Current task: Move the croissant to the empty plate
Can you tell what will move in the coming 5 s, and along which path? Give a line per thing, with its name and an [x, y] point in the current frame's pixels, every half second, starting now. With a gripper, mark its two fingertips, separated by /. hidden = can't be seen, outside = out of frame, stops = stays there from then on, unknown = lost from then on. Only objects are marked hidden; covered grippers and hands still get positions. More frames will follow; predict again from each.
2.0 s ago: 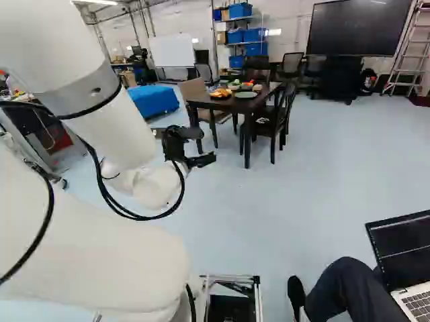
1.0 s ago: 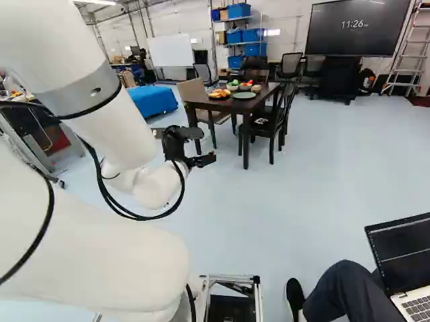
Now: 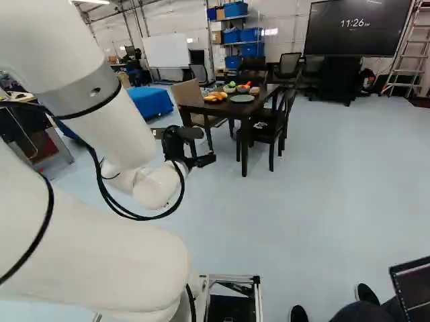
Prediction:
golden brown croissant: [218, 97] [218, 99] [218, 101] [217, 104] [216, 107] [215, 111] [213, 114] [211, 118] [209, 122] [208, 127] [206, 131]

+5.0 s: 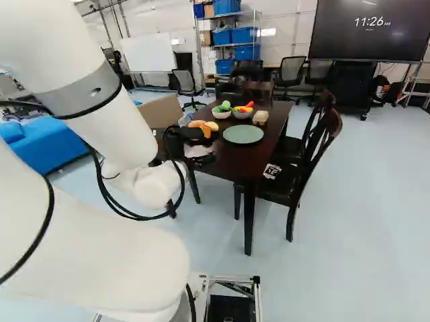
golden brown croissant: [206, 131] [204, 135] [201, 138] stops
black two-finger gripper: [177, 152]/[216, 155] [177, 152]/[216, 155] [177, 152]/[216, 155] [177, 149]/[216, 151] [178, 145]/[216, 147] [178, 140]/[216, 142] [180, 133]/[217, 134] [182, 124]/[218, 125] [183, 117]/[218, 119] [184, 120]/[218, 121] [185, 125]/[218, 125]

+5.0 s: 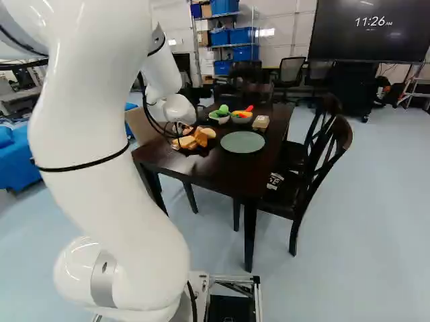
black two-finger gripper: [185, 125]/[218, 125] [184, 127]/[217, 126] [184, 128]/[216, 127] [184, 128]/[215, 127] [183, 131]/[215, 129] [183, 134]/[215, 132] stops

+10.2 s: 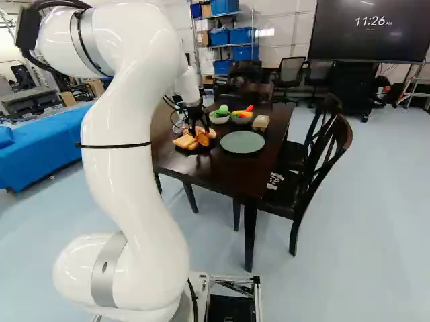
golden brown croissant: [202, 138] [202, 138] [202, 137] [202, 133] [207, 126] [213, 120] [219, 115] [228, 115] [236, 115] [240, 118] [240, 124]
black two-finger gripper: [194, 137]/[208, 133] [195, 137]/[207, 133] [195, 136]/[207, 132] [193, 131]/[206, 127] [199, 124]/[212, 121] [205, 118]/[218, 114] [211, 113]/[224, 109] [219, 113]/[233, 110] [228, 113]/[242, 110] [232, 117]/[246, 113] [232, 122]/[246, 119]

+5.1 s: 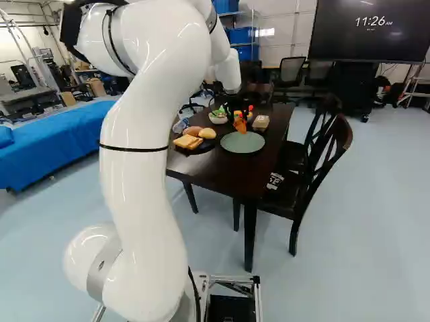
golden brown croissant: [240, 125] [241, 131] [241, 134] [239, 137] stops
black two-finger gripper: [232, 123]/[246, 120] [234, 130]/[248, 127] [233, 133]/[249, 129] [229, 133]/[252, 129] [227, 132]/[254, 128] [226, 131]/[254, 126] [225, 130]/[254, 125] [225, 133]/[255, 128] [224, 138]/[257, 133] [223, 143]/[258, 139] [222, 148]/[259, 144]

